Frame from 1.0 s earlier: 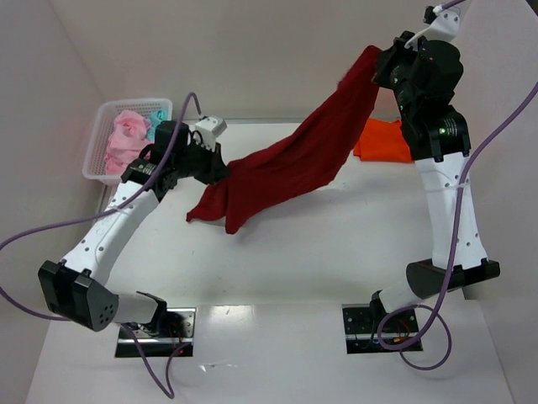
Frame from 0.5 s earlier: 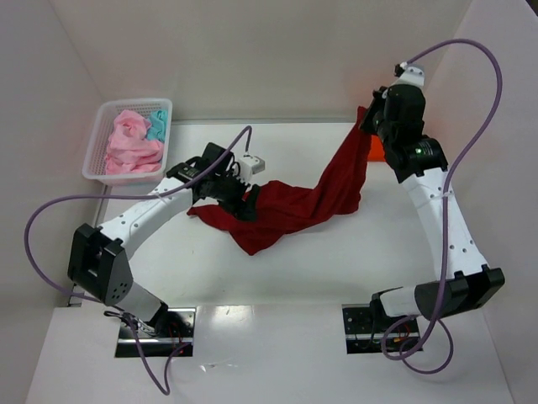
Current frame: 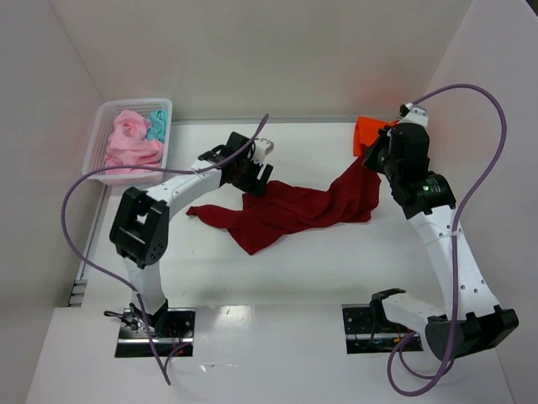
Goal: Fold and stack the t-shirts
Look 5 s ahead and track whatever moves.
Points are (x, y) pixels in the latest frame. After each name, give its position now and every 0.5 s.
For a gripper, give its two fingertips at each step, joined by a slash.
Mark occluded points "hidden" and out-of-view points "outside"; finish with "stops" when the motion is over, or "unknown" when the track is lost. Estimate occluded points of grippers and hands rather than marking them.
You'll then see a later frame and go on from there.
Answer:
dark red t-shirt: (294, 207) (296, 207) (297, 212) (296, 213) (296, 213) (296, 213) (296, 213) (296, 213) (269, 165) (265, 114) (267, 96)
left gripper: (247, 192)/(260, 196) (251, 219)/(256, 219) (263, 243)/(268, 242) (244, 214)/(259, 221) (247, 197)/(264, 202) (251, 206)/(268, 210) (256, 208)/(268, 211) (262, 206)/(267, 207) (222, 115)/(226, 112) (165, 75)/(165, 68) (146, 63)/(145, 56)
right gripper: (363, 164)/(365, 160) (362, 167)/(364, 162) (361, 167)/(362, 162) (360, 167)/(361, 162) (360, 167)/(361, 162) (360, 167)/(361, 162) (359, 167)/(361, 162) (359, 167)/(361, 162) (360, 135)/(363, 130) (391, 70)/(394, 63) (408, 40)/(412, 32)

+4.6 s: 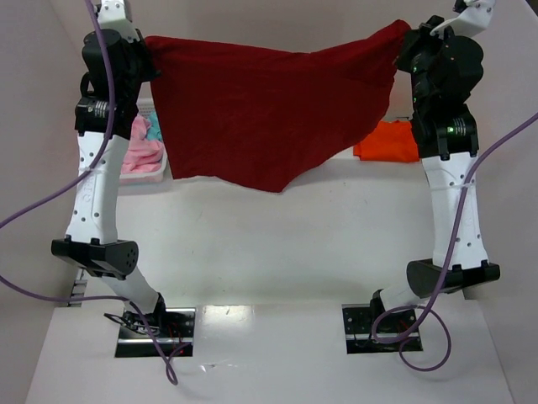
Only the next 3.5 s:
dark red t-shirt: (265, 105) (267, 94) (270, 85) (274, 90) (275, 103) (271, 104) (265, 104) (265, 112)
left gripper: (155, 69)/(154, 62) (144, 62)/(143, 54) (134, 56)/(132, 48) (120, 63)/(117, 53) (102, 86)/(99, 75) (109, 88)/(106, 78) (107, 82)/(104, 71) (112, 87)/(109, 77)
right gripper: (398, 57)/(401, 50) (411, 36)/(414, 28) (424, 17)/(429, 8) (447, 19)/(452, 7) (468, 16)/(474, 6) (449, 4)/(454, 0) (450, 17)/(455, 10) (452, 33)/(457, 23)

